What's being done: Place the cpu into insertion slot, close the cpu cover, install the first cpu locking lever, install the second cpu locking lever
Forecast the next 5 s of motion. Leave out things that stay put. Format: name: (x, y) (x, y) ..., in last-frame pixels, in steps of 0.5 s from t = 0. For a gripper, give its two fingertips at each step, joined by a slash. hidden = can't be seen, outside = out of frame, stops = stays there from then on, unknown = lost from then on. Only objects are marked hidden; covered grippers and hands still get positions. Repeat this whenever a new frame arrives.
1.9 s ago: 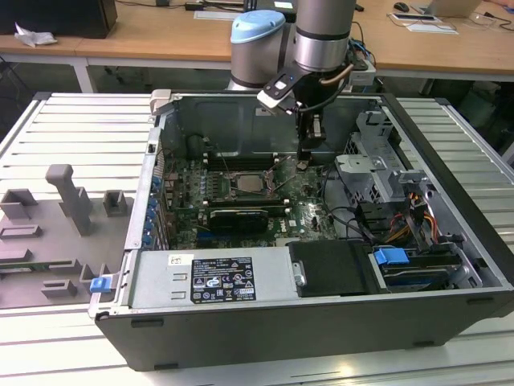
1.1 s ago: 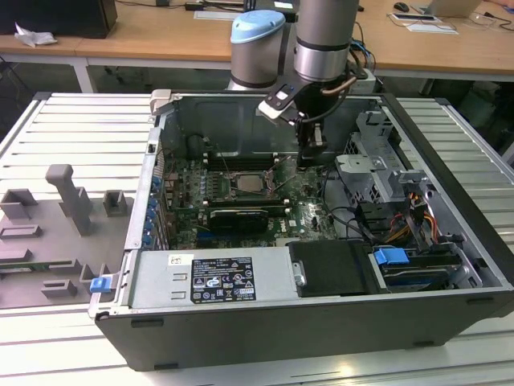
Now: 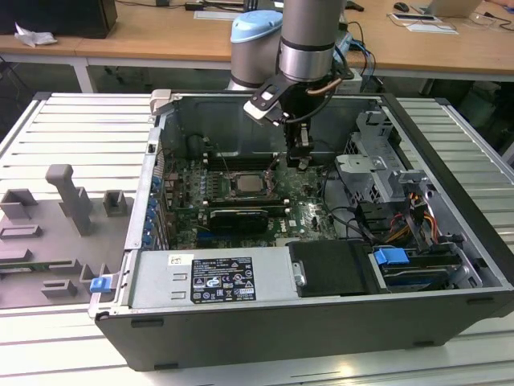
metal CPU socket cover: (271, 171) (266, 175) (260, 178) (254, 182) stops
gripper: (293, 167)/(292, 165) (286, 168)/(286, 166) (276, 168)/(276, 166) (265, 169)/(265, 167) (259, 171)/(259, 169) (257, 171)/(256, 169) (255, 171)/(254, 169) (253, 171)/(252, 169) (252, 171)/(251, 169) (251, 170)/(251, 168) (252, 166)/(251, 164)

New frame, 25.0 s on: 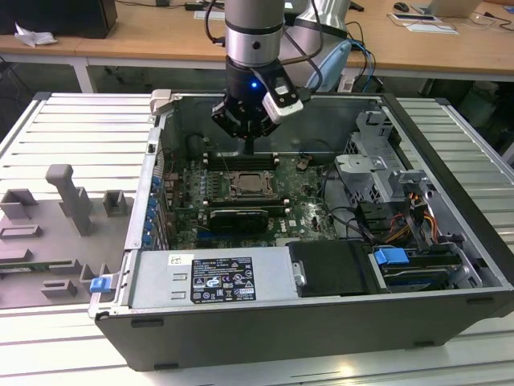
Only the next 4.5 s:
gripper: (249, 153)/(249, 153) (237, 154)/(237, 154) (229, 155)/(229, 155) (227, 155)/(227, 155) (222, 156)/(222, 156) (219, 156)/(219, 156) (216, 156)/(216, 156) (212, 157)/(212, 157) stops

